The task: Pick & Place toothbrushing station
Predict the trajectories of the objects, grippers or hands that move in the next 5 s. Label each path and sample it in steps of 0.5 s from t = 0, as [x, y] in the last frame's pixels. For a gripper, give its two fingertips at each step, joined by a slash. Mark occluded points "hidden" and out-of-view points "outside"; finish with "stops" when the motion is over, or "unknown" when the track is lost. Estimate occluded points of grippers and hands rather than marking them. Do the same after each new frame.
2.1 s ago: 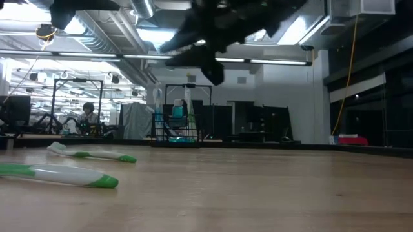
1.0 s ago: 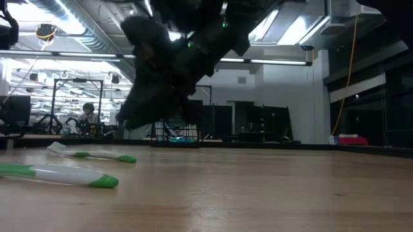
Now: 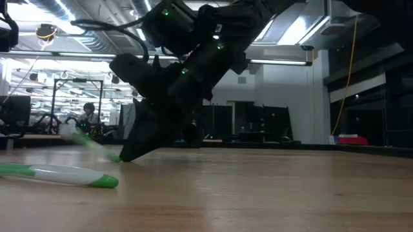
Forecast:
green and white toothbrush: [91, 144] [97, 153] [97, 153] [97, 153] [95, 152] [101, 153] [115, 153] [121, 152] [122, 151] [126, 147] [148, 135]
robot's left gripper: outside outside [82, 39]/[82, 32] [65, 115]/[85, 112] [75, 138]/[100, 136] [58, 151]/[85, 151] [82, 151]/[106, 149] [112, 147]/[133, 142] [116, 154]/[134, 151] [117, 154]/[124, 153] [131, 151]/[132, 151]
robot's right gripper: [130, 165]/[130, 166] [172, 144]/[173, 144] outside outside outside outside outside outside outside outside outside

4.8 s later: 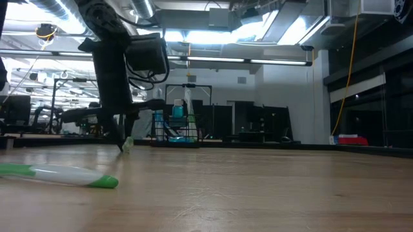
green and white toothbrush: [128, 144] [179, 122] [193, 89] [191, 81] [196, 89] [196, 94] [196, 103] [196, 115] stops
robot's left gripper: [123, 153]/[125, 153] [168, 123]/[169, 123] [180, 61]/[180, 60] [181, 56]/[182, 55] [199, 58]/[199, 58] [197, 63]/[198, 63] [200, 72]/[200, 72] [202, 83]/[206, 83] [199, 67]/[207, 68] [145, 39]/[153, 35] [17, 75]/[34, 73]

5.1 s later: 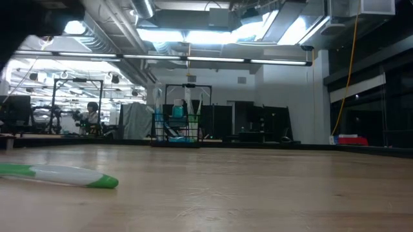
green and white toothbrush: [40, 173] [39, 173] [37, 173] [55, 170] [77, 167] [99, 164] [99, 164] [111, 162] [171, 150] [186, 116] [200, 82]
robot's left gripper: outside outside outside outside/[18, 170] [82, 162]/[107, 160] [149, 148]/[169, 142] [166, 137]/[183, 131] [174, 160]/[190, 157] [207, 134]/[207, 134] [203, 35]/[203, 35] [202, 57]/[202, 57]

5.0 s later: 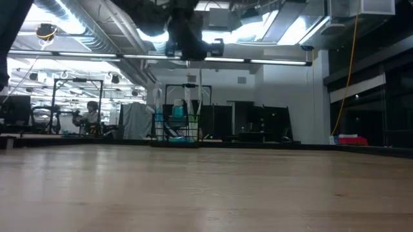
green and white toothbrush: [200, 82] [197, 96] [194, 110] [194, 113] stops
robot's left gripper: [202, 57]/[202, 57] [200, 75]/[200, 75] [193, 86]/[194, 86] [195, 85]/[200, 85] [177, 59]/[189, 57] [32, 73]/[47, 71] outside outside outside outside outside

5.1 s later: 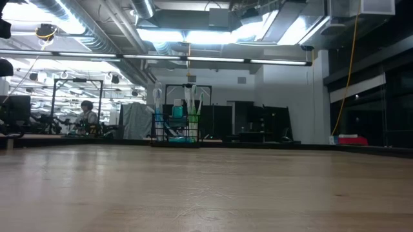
blue and white toothbrush: hidden [6, 169] [8, 174] [11, 181] [11, 188] [43, 179] [65, 171] [65, 171] [64, 171] [59, 171] [57, 172]
robot's left gripper: outside outside outside outside outside [64, 159]/[73, 156] [114, 138]/[123, 134] [118, 152]/[134, 144] [151, 157]/[163, 153] [141, 144]/[146, 141] [114, 155]/[131, 148]

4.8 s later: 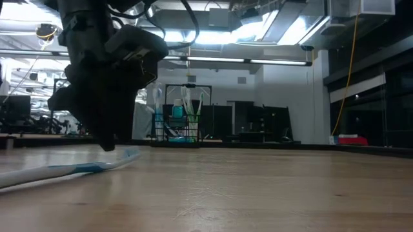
blue and white toothbrush: [57, 171] [57, 173] [120, 134] [172, 86] [160, 84] [167, 84] [166, 93] [164, 109] [160, 115] stops
robot's left gripper: [112, 148]/[127, 142] [119, 172]/[133, 167] [180, 123]/[180, 123] [158, 45]/[158, 45] [130, 64]/[131, 63] [174, 57]/[174, 56] [168, 63]/[168, 63] [172, 84]/[173, 84] [166, 91]/[168, 91] [165, 55]/[172, 51] outside

